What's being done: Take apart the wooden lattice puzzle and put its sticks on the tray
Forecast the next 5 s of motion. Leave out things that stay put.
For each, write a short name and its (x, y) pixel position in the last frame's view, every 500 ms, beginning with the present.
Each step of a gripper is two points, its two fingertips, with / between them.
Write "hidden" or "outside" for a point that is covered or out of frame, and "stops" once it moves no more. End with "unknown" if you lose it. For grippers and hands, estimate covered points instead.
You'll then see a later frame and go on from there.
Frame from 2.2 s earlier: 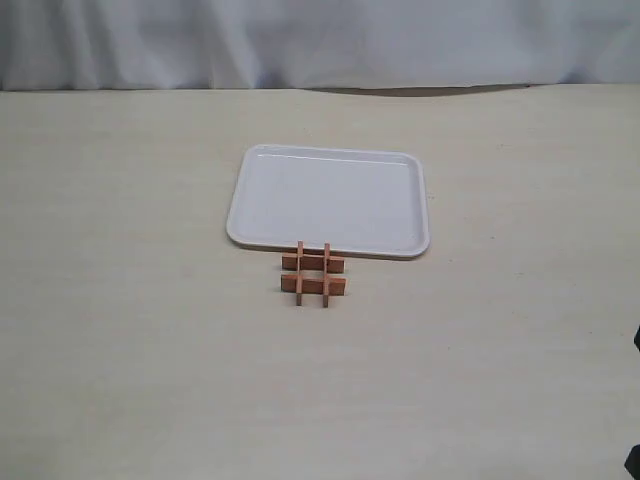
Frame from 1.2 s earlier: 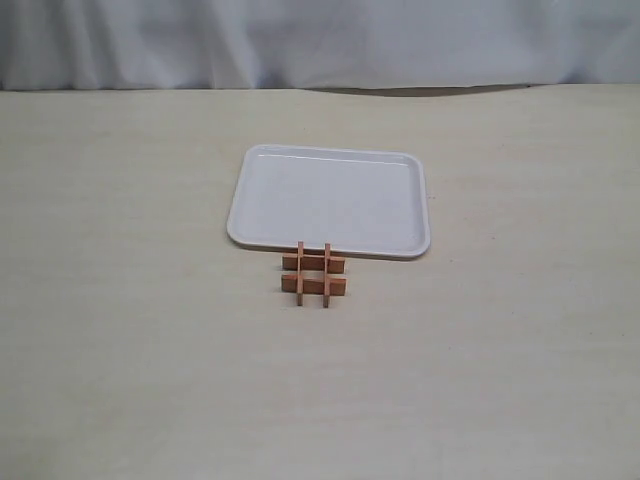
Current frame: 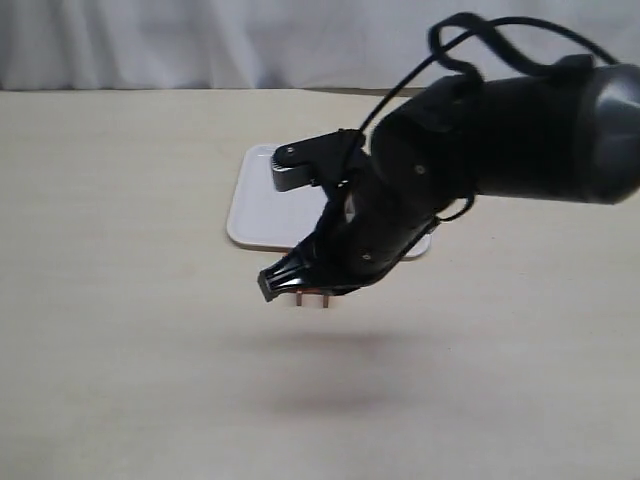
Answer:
notched wooden stick: (326, 275) hidden hidden hidden hidden hidden (324, 277) hidden hidden hidden (312, 166)
robot's right gripper: (325, 285)/(329, 284) (301, 309)/(336, 298) (307, 329)/(345, 319) (307, 314)/(342, 306) (310, 317)/(340, 311) (324, 305)/(328, 304) (328, 262)/(342, 259) (310, 307)/(348, 300) (321, 303)/(327, 302) (320, 264)/(326, 263) (325, 202)/(331, 200)

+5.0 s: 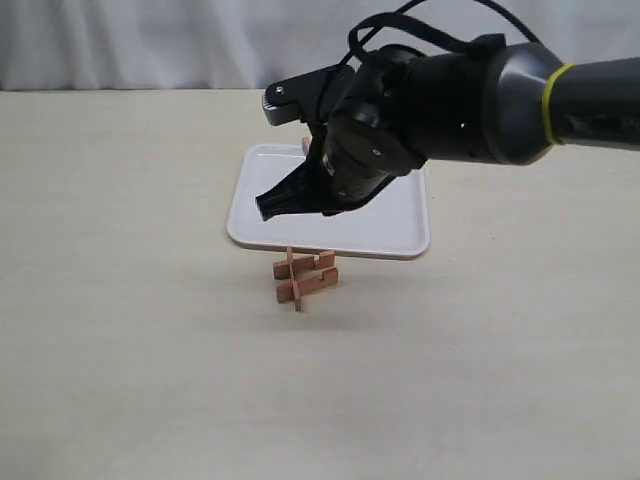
notched wooden stick: (312, 166) (337, 149) (327, 182) (323, 195) (323, 195) hidden hidden (323, 195) (323, 195) (323, 195) hidden
robot's right gripper: (325, 202)/(331, 200) (347, 178)/(352, 176) (317, 211)/(357, 194) (347, 221)/(397, 201) (320, 249)/(374, 230) (260, 295)/(319, 264) (266, 312)/(323, 303) (287, 315)/(336, 298) (285, 309)/(319, 298) (295, 303)/(304, 301) (292, 280)/(298, 278)

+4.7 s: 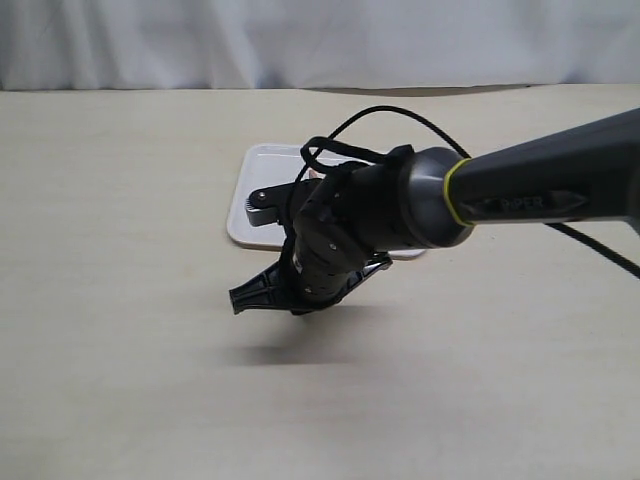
notched wooden stick: hidden hidden (337, 187) (378, 213) (378, 213) hidden (378, 213) stops
notched wooden stick: hidden hidden (316, 302) (316, 302) (316, 302) (316, 302) (316, 302) (317, 282) (295, 189) (286, 180) (281, 192)
robot's right gripper: (298, 303)/(303, 302) (295, 252)/(301, 250) (363, 180)/(368, 178) (338, 210)/(388, 197) (352, 241)/(406, 216) (300, 316)/(352, 283) (270, 321)/(343, 285) (291, 312)/(348, 287) (264, 227)/(326, 200) (227, 192)/(283, 167) (244, 204)/(302, 183)

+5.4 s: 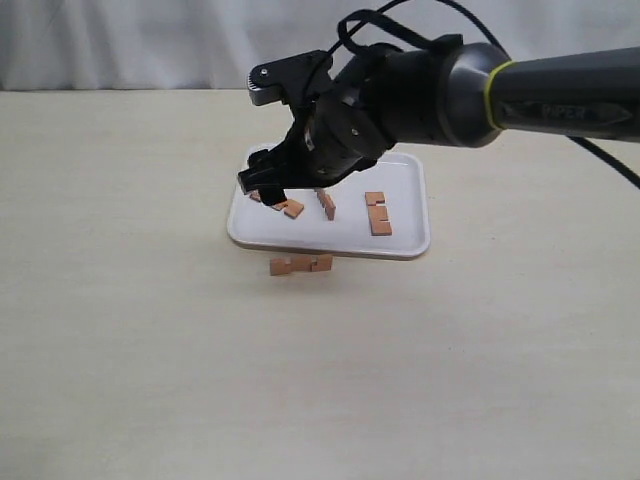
notched wooden stick: (301, 264) (301, 264) (300, 264) (300, 264) (298, 264) hidden hidden hidden hidden hidden (355, 208)
robot's right gripper: (268, 188)/(331, 166) (263, 277)/(308, 234) (272, 282)/(295, 247) (284, 282)/(306, 246) (306, 288)/(333, 256) (304, 296)/(333, 266) (302, 289)/(329, 266) (294, 234)/(313, 220) (371, 186)/(393, 182) (345, 182)/(393, 169) (384, 271)/(388, 269)

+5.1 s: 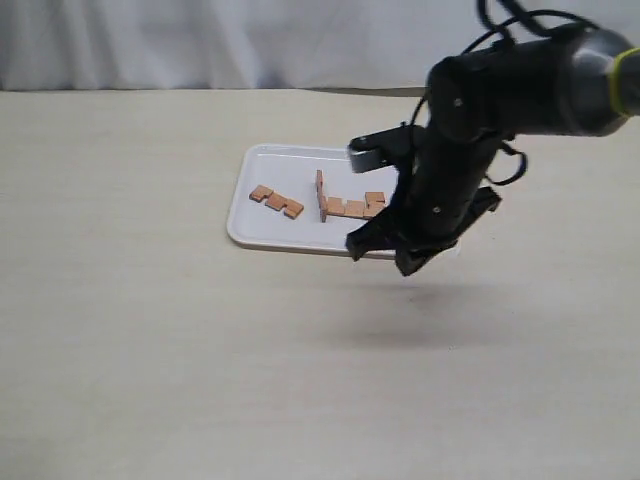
robot's right gripper: (406, 265)/(409, 264) (638, 161)/outside outside outside outside outside outside stops

